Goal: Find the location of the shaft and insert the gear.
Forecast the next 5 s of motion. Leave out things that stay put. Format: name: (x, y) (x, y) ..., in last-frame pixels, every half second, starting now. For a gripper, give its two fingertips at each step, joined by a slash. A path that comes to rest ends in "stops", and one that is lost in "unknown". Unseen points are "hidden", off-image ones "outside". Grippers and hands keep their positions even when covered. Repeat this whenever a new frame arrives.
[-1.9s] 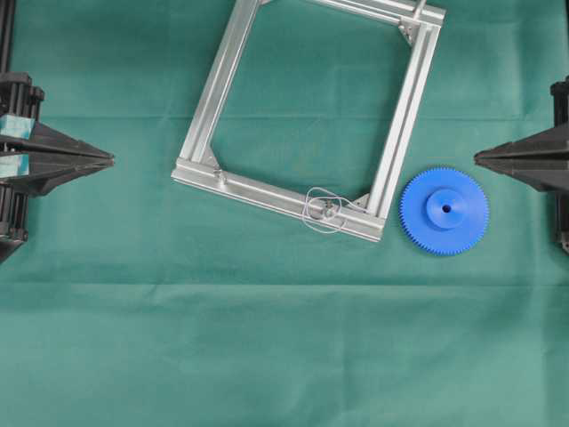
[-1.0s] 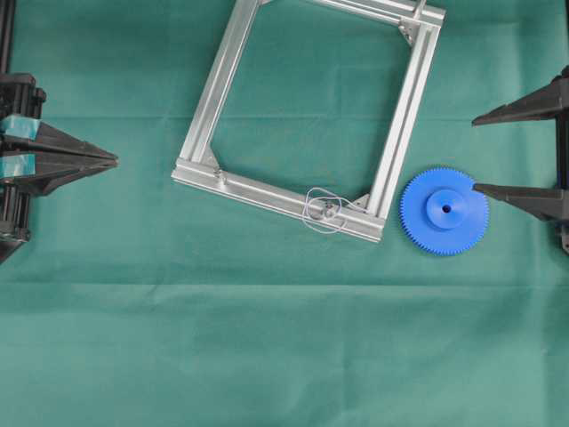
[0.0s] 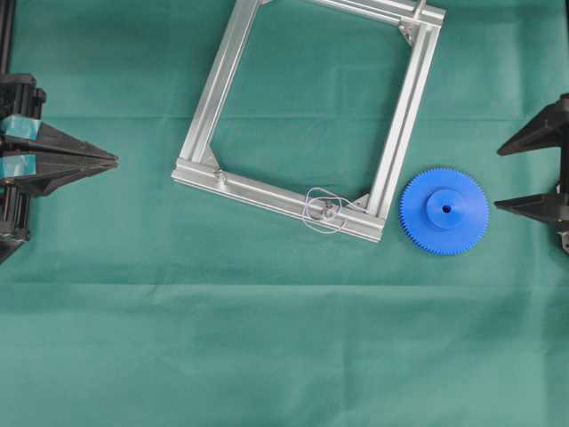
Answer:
blue plastic gear: (444, 211) (444, 211) (444, 211) (444, 211) (444, 211) (444, 211) (443, 211) (443, 211) (444, 207) (447, 199) (435, 196)
robot's right gripper: (497, 213)/(505, 153) (492, 214)/(505, 157) (468, 228)/(482, 174) (460, 234)/(473, 182) (454, 236)/(466, 185) (450, 240)/(462, 189) (446, 242)/(458, 191) (448, 237)/(459, 196) (450, 236)/(460, 197) (450, 226)/(461, 185) (449, 216)/(461, 173)

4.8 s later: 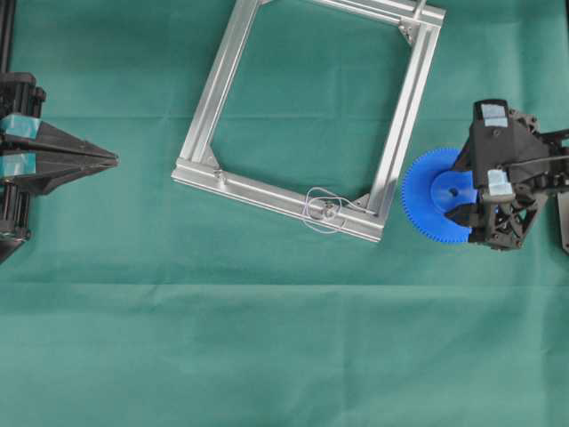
blue plastic gear: (449, 195) (410, 197) (370, 199) (353, 197) (346, 197) (338, 206) (331, 209) (325, 209) (322, 189) (323, 190) (326, 204)
robot's right gripper: (452, 219)/(464, 176) (426, 218)/(438, 175) (372, 223)/(385, 179) (351, 218)/(363, 174) (347, 219)/(359, 175) (339, 226)/(351, 181) (331, 246)/(340, 201) (327, 234)/(335, 189) (326, 209)/(336, 164) (332, 210)/(343, 166) (334, 235)/(343, 190)

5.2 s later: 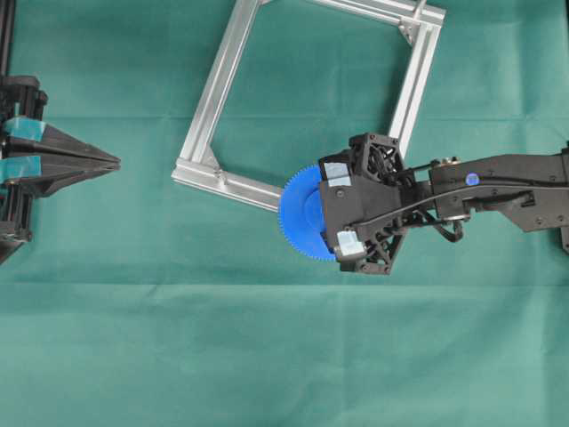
robot's right gripper: (334, 239)/(343, 194) (333, 236)/(341, 190) (334, 225)/(343, 180) (340, 225)/(349, 181) (337, 225)/(346, 180) (334, 225)/(343, 180) (335, 225)/(344, 181) (335, 223)/(349, 181) (334, 226)/(348, 184) (332, 229)/(345, 188) (332, 229)/(345, 189)

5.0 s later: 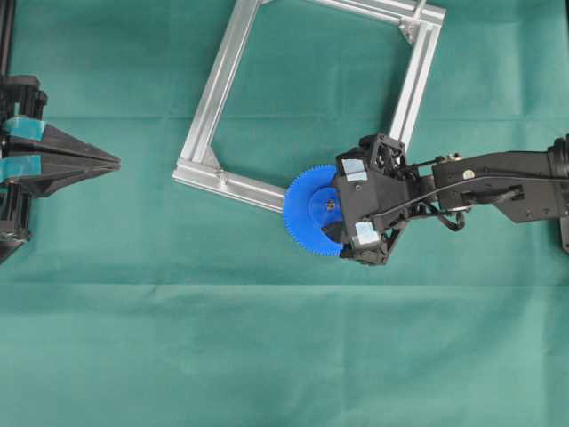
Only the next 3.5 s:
robot's right gripper: (332, 229)/(345, 189) (329, 224)/(346, 175) (341, 214)/(359, 162) (366, 215)/(382, 163) (398, 221)/(412, 169) (414, 229)/(426, 176) stops

